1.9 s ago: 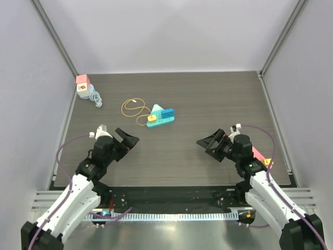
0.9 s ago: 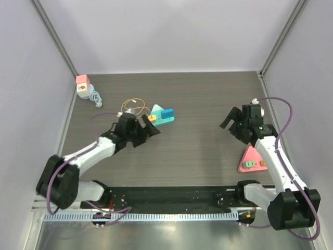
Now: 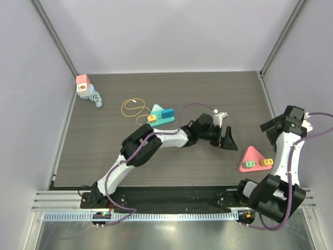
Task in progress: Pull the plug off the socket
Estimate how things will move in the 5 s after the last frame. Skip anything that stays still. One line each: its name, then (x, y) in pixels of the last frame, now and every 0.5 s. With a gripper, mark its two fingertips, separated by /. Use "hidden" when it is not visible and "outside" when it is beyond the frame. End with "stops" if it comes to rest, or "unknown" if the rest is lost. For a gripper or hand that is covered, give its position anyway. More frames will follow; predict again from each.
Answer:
pink triangular socket: (254, 160) (254, 160) (250, 158) (237, 154) (231, 152) (232, 151) (229, 150) (220, 146) (210, 143) (203, 146) (200, 146)
yellow cube plug: (267, 162) (266, 162) (263, 159) hidden (242, 144) (242, 144) (239, 143) (230, 140) (220, 137) (212, 138) (209, 138)
green cube plug: (249, 165) (249, 164) (246, 163) (235, 159) (230, 156) (231, 156) (228, 155) (219, 152) (210, 149) (205, 151) (203, 151)
robot's left gripper: (228, 145)/(238, 149) (223, 146)/(233, 151) (223, 145)/(233, 151) (214, 142)/(224, 146) (213, 143)/(221, 143) (219, 146)/(225, 146) (221, 150)/(228, 149) (226, 148)/(229, 147) (202, 142)/(206, 141) (194, 145)/(197, 143) (192, 144)/(195, 143)
robot's right gripper: (264, 132)/(275, 149) (265, 145)/(274, 163) (254, 146)/(262, 161) (232, 140)/(241, 154) (229, 134)/(239, 148) (240, 129)/(253, 143) (241, 129)/(254, 143) (236, 133)/(250, 145) (219, 135)/(235, 144) (206, 137)/(221, 144) (204, 136)/(215, 142)

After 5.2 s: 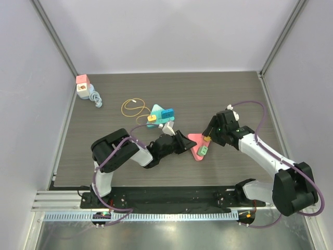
pink triangular socket: (200, 146) (199, 145) (199, 145) (199, 145) (200, 145) (200, 146) (197, 143) (194, 141) stops
yellow cube plug: (208, 137) (207, 137) (207, 137) (207, 137) (208, 137) (209, 137) (221, 130) (232, 122) (226, 113) (223, 115) (223, 115)
robot's right gripper: (203, 134)/(213, 140) (202, 135)/(210, 140) (202, 137)/(209, 141) (203, 136)/(208, 139) (203, 136)/(208, 139) (206, 137)/(211, 140) (211, 132)/(216, 135) (228, 119)/(231, 123) (223, 110)/(225, 114) (217, 108)/(223, 119) (211, 130)/(222, 139)

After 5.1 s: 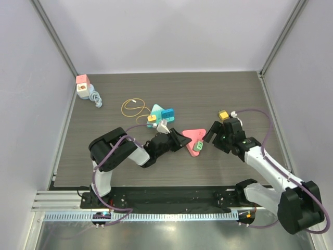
green cube plug: (198, 146) (199, 147) hidden (199, 147) (199, 147) (200, 146) (203, 144) (210, 139) (228, 129) (240, 119) (236, 113)
robot's right gripper: (204, 138)/(217, 145) (198, 144)/(208, 148) (194, 149)/(202, 152) (194, 146)/(200, 149) (194, 146)/(200, 148) (196, 147)/(201, 149) (198, 146)/(203, 148) (202, 139)/(207, 142) (227, 123)/(231, 127) (238, 118)/(240, 122) (236, 105)/(237, 109)

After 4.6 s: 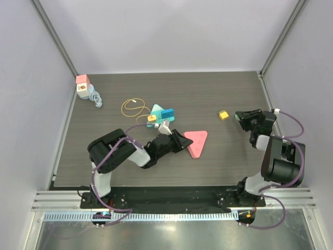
pink triangular socket: (196, 143) (196, 143) (196, 143) (196, 143) (196, 143) (199, 144) (200, 145) (200, 145) (208, 148) (232, 148) (245, 149)
robot's left gripper: (188, 142)/(191, 140) (189, 142)/(192, 141) (189, 142)/(192, 141) (189, 142)/(192, 141) (189, 142)/(192, 141) (191, 146)/(200, 144) (181, 151)/(188, 150) (163, 154)/(170, 153) (165, 155)/(173, 154) (165, 155)/(174, 154) (166, 154)/(177, 153)
robot's right gripper: (238, 113)/(239, 117) (234, 107)/(235, 111) (232, 106)/(233, 114) (229, 105)/(234, 117) (238, 114)/(250, 127) (212, 135)/(227, 144) (203, 141)/(218, 147) (170, 141)/(183, 143) (176, 136)/(188, 139) (212, 142)/(223, 149) (225, 144)/(236, 154)

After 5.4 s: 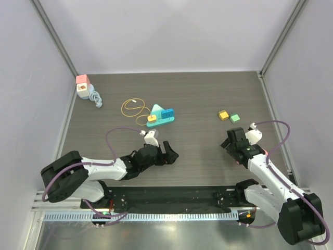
teal triangular socket: (160, 117) (160, 117) (160, 117) (160, 117) (160, 117) (160, 117) (161, 119) (168, 129) (174, 134) (177, 136) (177, 136)
blue rectangular plug: (168, 114) (168, 114) (168, 114) (168, 114) (168, 114) (168, 114) (169, 115) (176, 123) (181, 128) (184, 130) (184, 130)
yellow charger plug with cable: (152, 119) (152, 119) (152, 119) (152, 119) (152, 119) (152, 119) (154, 120) (162, 129) (169, 136) (172, 139) (173, 139)
thin yellow cable: (136, 111) (136, 111) (136, 111) (136, 111) (136, 110) (136, 110) (138, 112) (146, 120) (151, 127) (153, 129) (153, 129)
robot's left gripper: (165, 155)/(178, 154) (157, 140)/(172, 138) (137, 115)/(151, 107) (133, 112)/(145, 106) (145, 110)/(154, 104) (151, 111)/(157, 106) (155, 113)/(160, 109) (159, 124)/(163, 121) (167, 132)/(170, 129) stops
robot's right gripper: (226, 145)/(237, 155) (207, 141)/(220, 148) (182, 131)/(196, 137) (172, 118)/(185, 122) (173, 124)/(184, 127) (174, 126)/(185, 130) (175, 127)/(186, 131) (182, 132)/(193, 137) (190, 127)/(201, 134) (180, 124)/(191, 131) (181, 128)/(189, 134)

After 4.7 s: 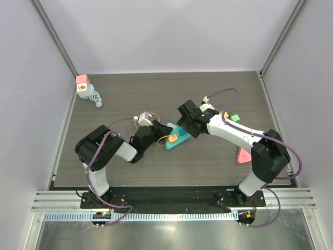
teal triangular socket: (177, 136) (177, 136) (178, 135) (180, 135) (184, 136) (188, 137) (191, 141) (188, 138) (187, 137) stops
blue rectangular plug: (184, 130) (184, 130) hidden hidden hidden (196, 131) (199, 135) (197, 131) stops
yellow charger plug with cable: (173, 139) (173, 139) (174, 139) (178, 139) (181, 140) (183, 141) (189, 146) (188, 143) stops
thin yellow cable: (153, 129) (153, 129) (154, 130) (155, 130) (157, 131) (157, 133) (160, 134) stops
robot's left gripper: (167, 130)/(171, 128) (167, 129)/(171, 128) (167, 129)/(171, 127) (167, 128)/(172, 126) (172, 130)/(177, 128) (166, 131)/(166, 131) (162, 127)/(169, 123) (173, 129)/(178, 126) (178, 130)/(181, 129) (178, 132)/(183, 130) (180, 132)/(184, 130)
robot's right gripper: (181, 125)/(190, 132) (182, 130)/(188, 135) (183, 131)/(186, 134) (184, 129)/(187, 131) (190, 131)/(193, 133) (193, 128)/(195, 130) (196, 135)/(199, 137) (193, 130)/(196, 132) (192, 128)/(194, 130) stops

